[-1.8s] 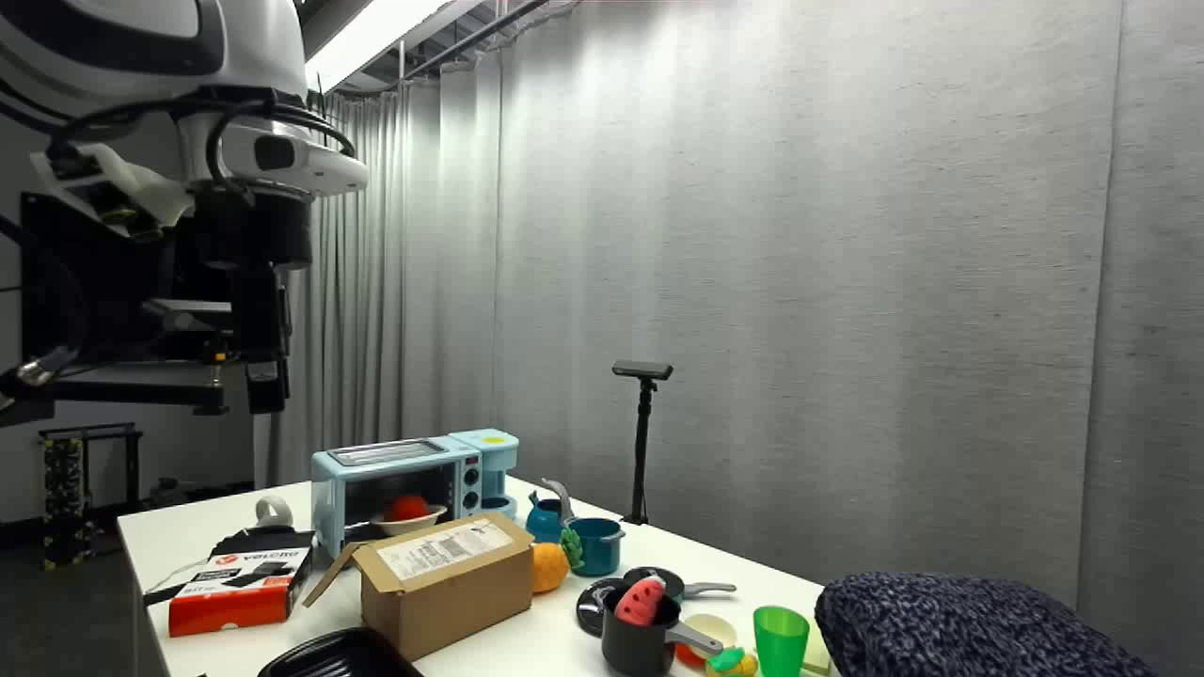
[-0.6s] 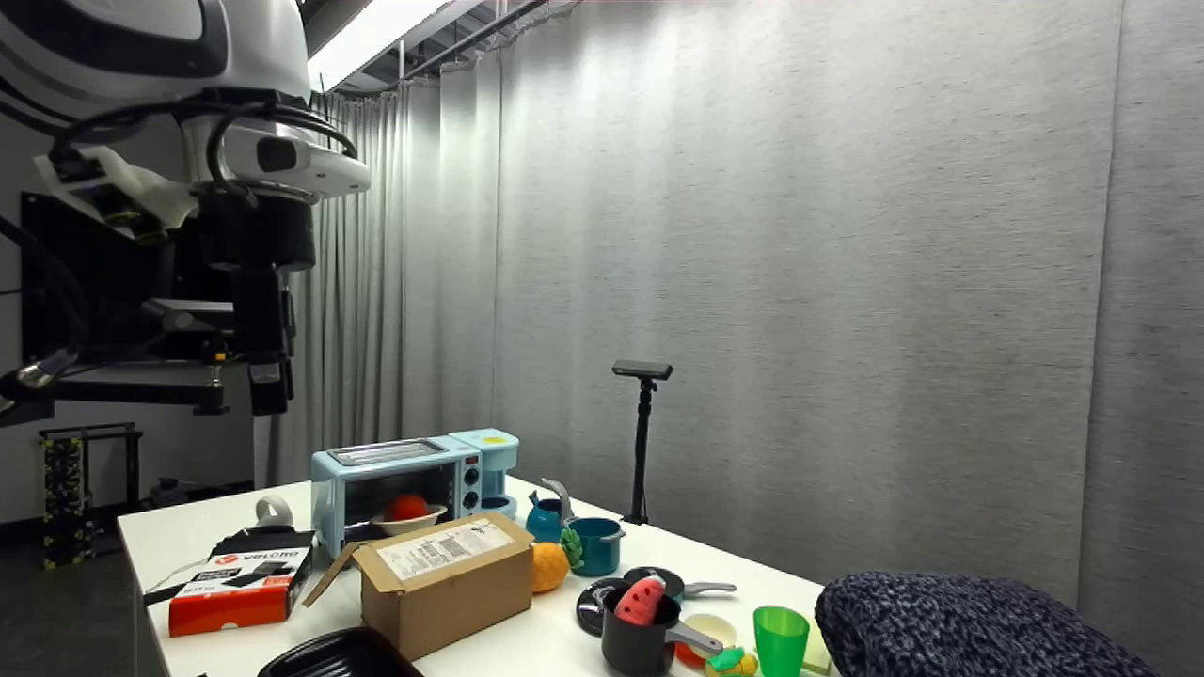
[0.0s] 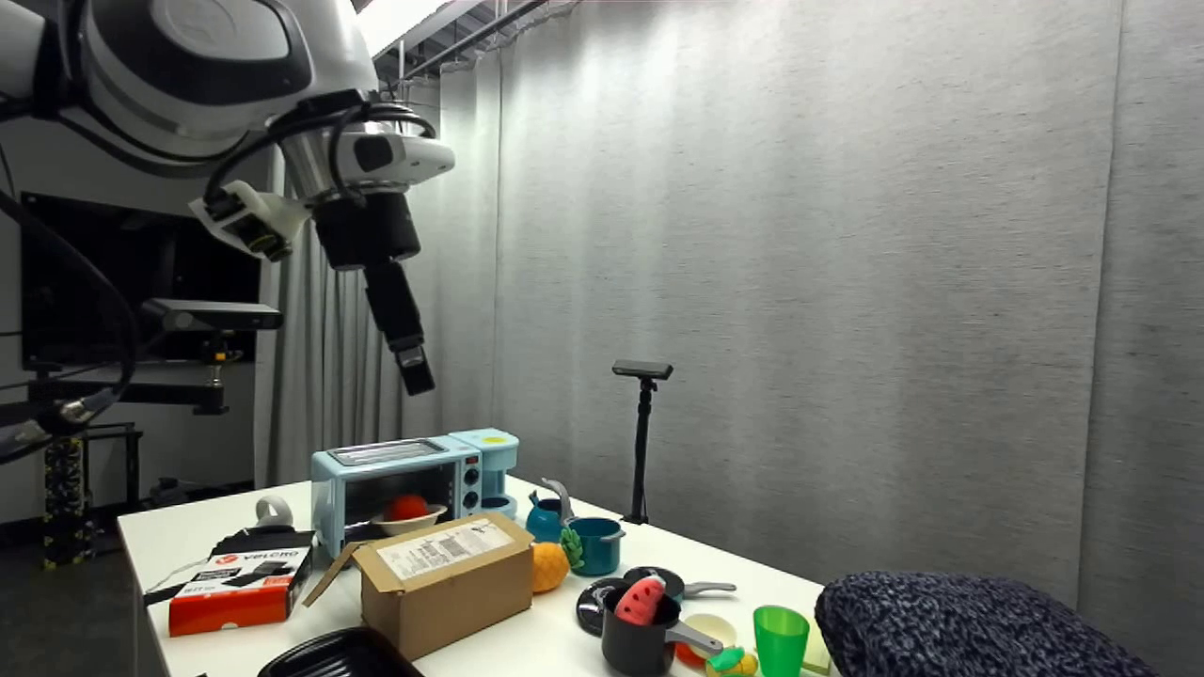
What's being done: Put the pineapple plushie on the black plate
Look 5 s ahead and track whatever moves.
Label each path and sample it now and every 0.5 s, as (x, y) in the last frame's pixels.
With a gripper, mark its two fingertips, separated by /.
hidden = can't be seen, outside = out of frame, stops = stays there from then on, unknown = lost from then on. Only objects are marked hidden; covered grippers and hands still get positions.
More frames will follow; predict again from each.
gripper: (422, 388)/(416, 378) (481, 409)/(464, 401) (480, 410)/(461, 401) (529, 437)/(493, 424) (558, 437)/(520, 418) (567, 440)/(529, 420) (570, 440)/(535, 419) (580, 460)/(547, 432) (567, 494)/(536, 464) stops

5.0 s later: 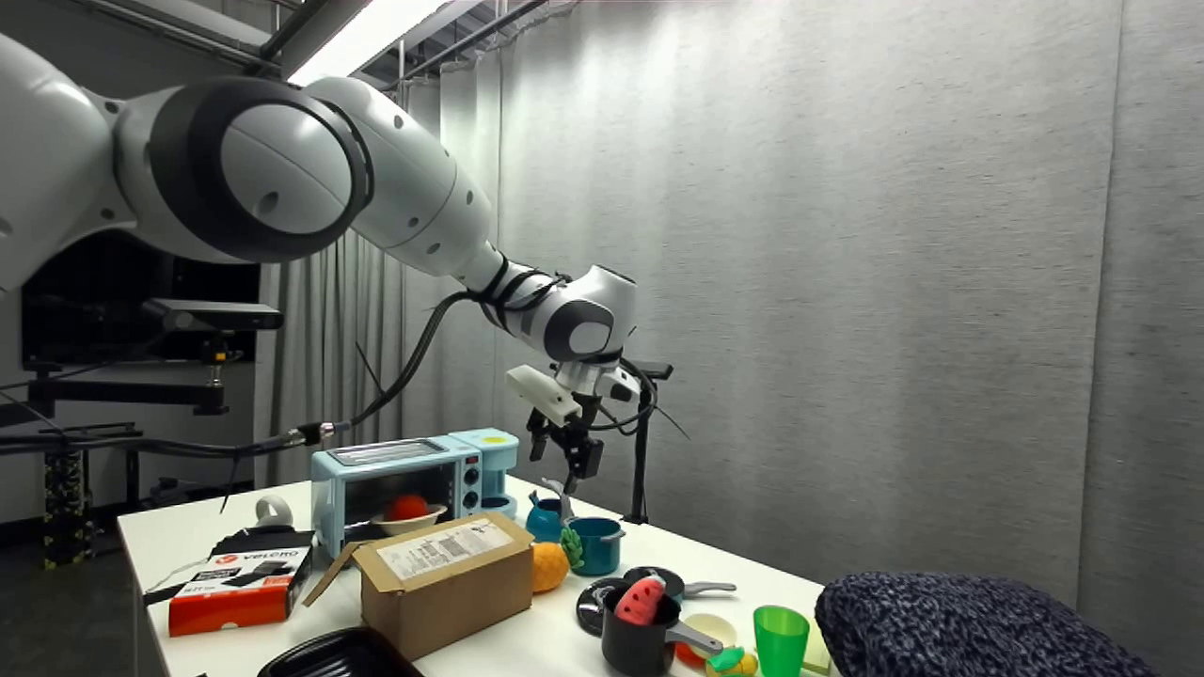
gripper: (569, 493)/(537, 463) (571, 504)/(539, 474) (585, 515)/(553, 485) (586, 530)/(553, 500) (588, 536)/(556, 506) (573, 541)/(543, 511) (563, 551)/(532, 522) (564, 554)/(533, 526) (556, 556)/(528, 528) (544, 555)/(519, 529) (556, 559)/(531, 535)

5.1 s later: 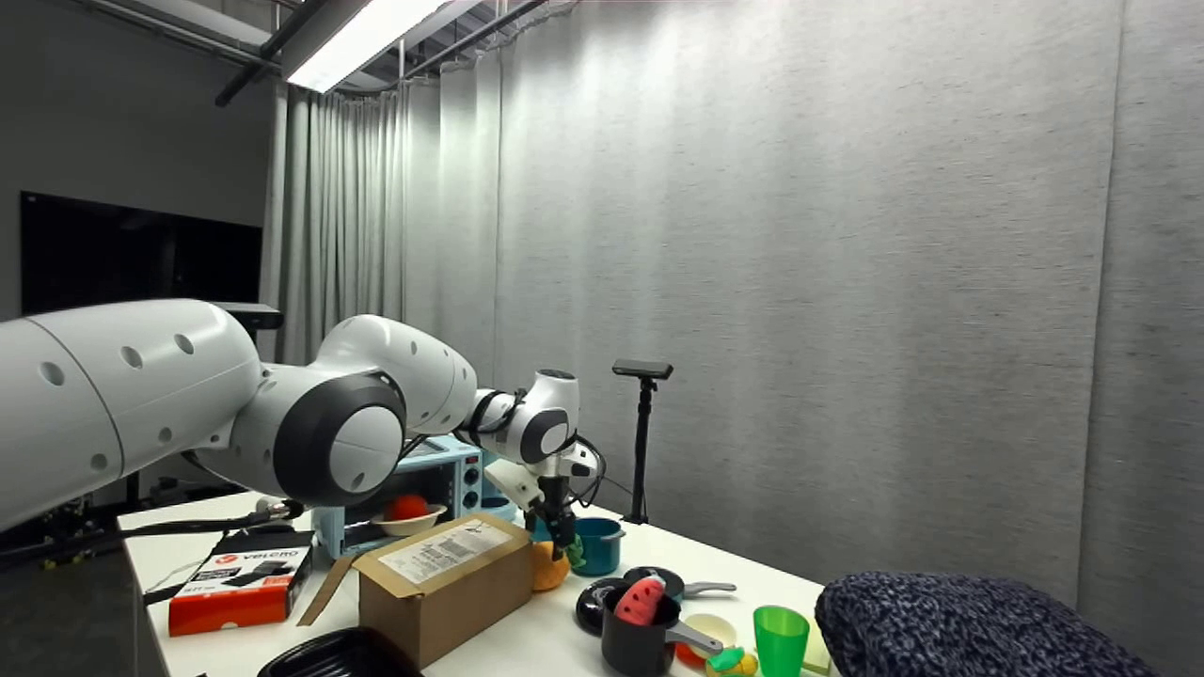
gripper: (557, 559)/(532, 535) (581, 571)/(561, 554) (578, 565)/(571, 560) (574, 574)/(553, 554) (563, 579)/(539, 551) (561, 576)/(541, 548) (559, 579)/(551, 569) (556, 573)/(556, 572) (571, 520)/(563, 513) (569, 552)/(546, 527) (569, 562)/(545, 530)

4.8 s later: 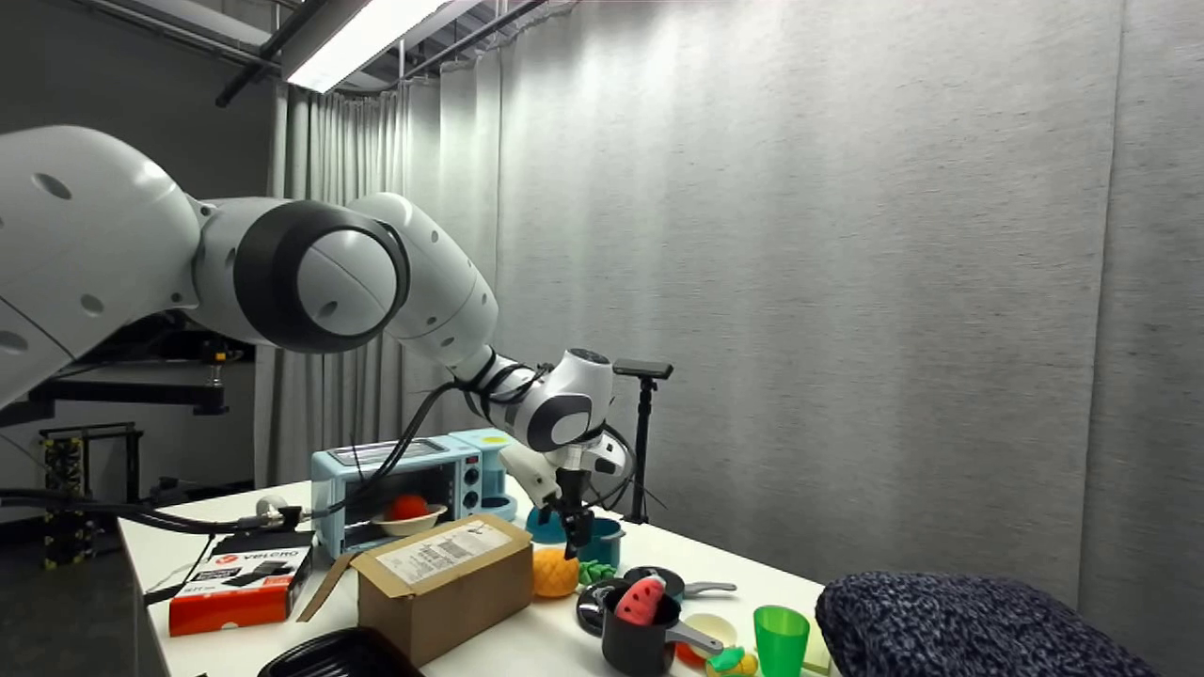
pineapple plushie: (563, 574) (563, 574) (563, 574) (563, 574) (563, 574) (563, 574) (563, 574) (563, 574) (564, 574) (578, 553) (594, 530)
gripper: (570, 557)/(545, 526) (569, 563)/(545, 531) (591, 570)/(566, 537) (595, 575)/(570, 537) (588, 581)/(564, 539) (587, 580)/(563, 539) (577, 570)/(552, 532) (566, 585)/(539, 552) (563, 579)/(549, 565) (555, 564)/(551, 560) (585, 524)/(580, 522)

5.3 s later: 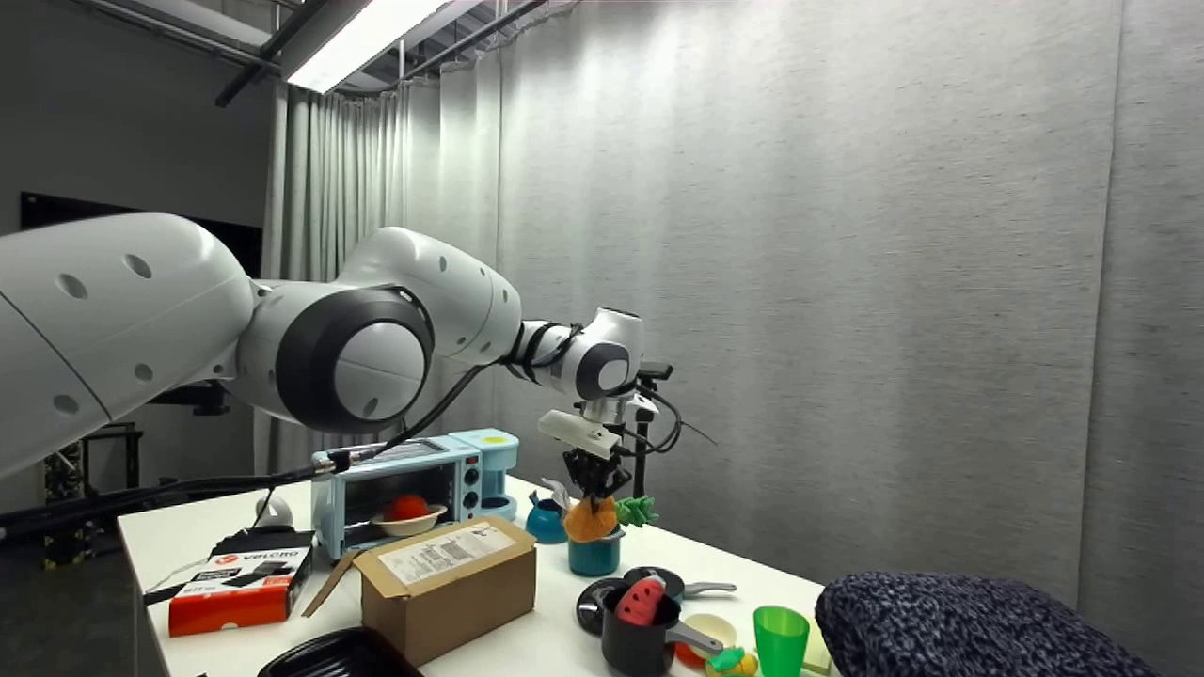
pineapple plushie: (602, 517) (591, 520) (572, 524) (561, 533) (539, 536) (506, 558) (471, 583) (442, 605) (419, 624) (397, 642) (386, 649)
gripper: (594, 513)/(589, 511) (592, 509)/(587, 507) (564, 513)/(560, 511) (551, 527)/(547, 524) (522, 529)/(519, 526) (517, 541)/(514, 538) (463, 572)/(459, 568) (413, 608)/(409, 603) (404, 633)/(399, 629) (386, 631)/(382, 627) (377, 635)/(373, 632)

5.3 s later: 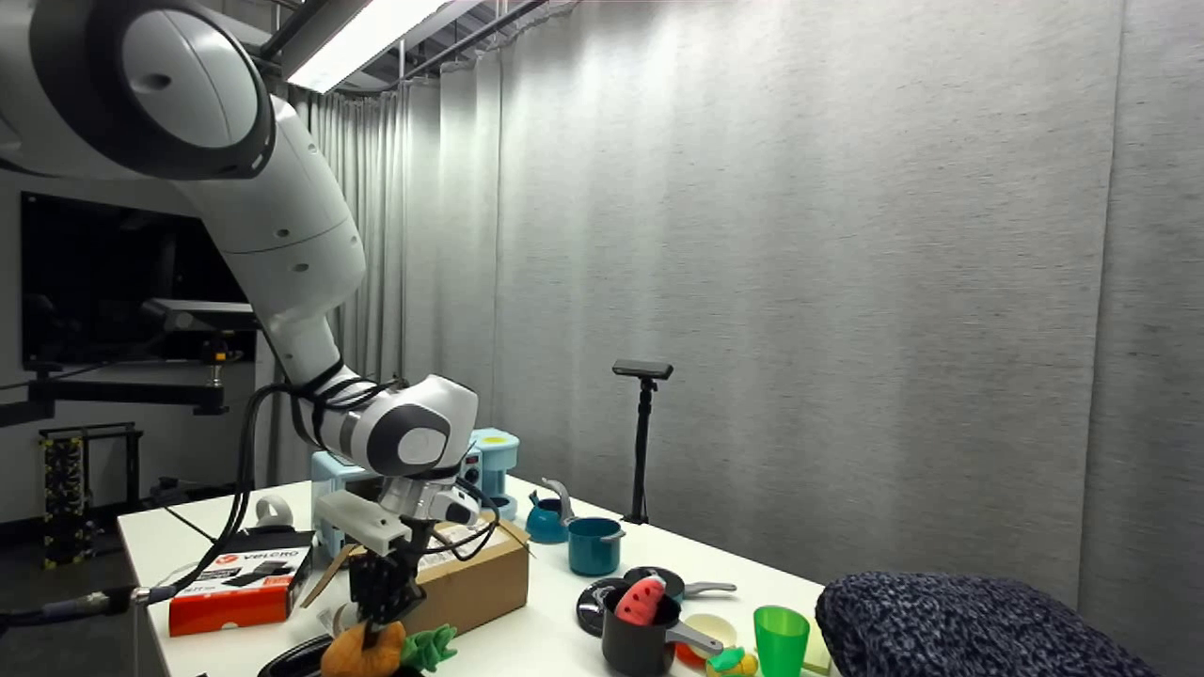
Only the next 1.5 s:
gripper: (368, 644)/(363, 640) (390, 635)/(364, 616) (471, 618)/(427, 592) (578, 574)/(541, 546)

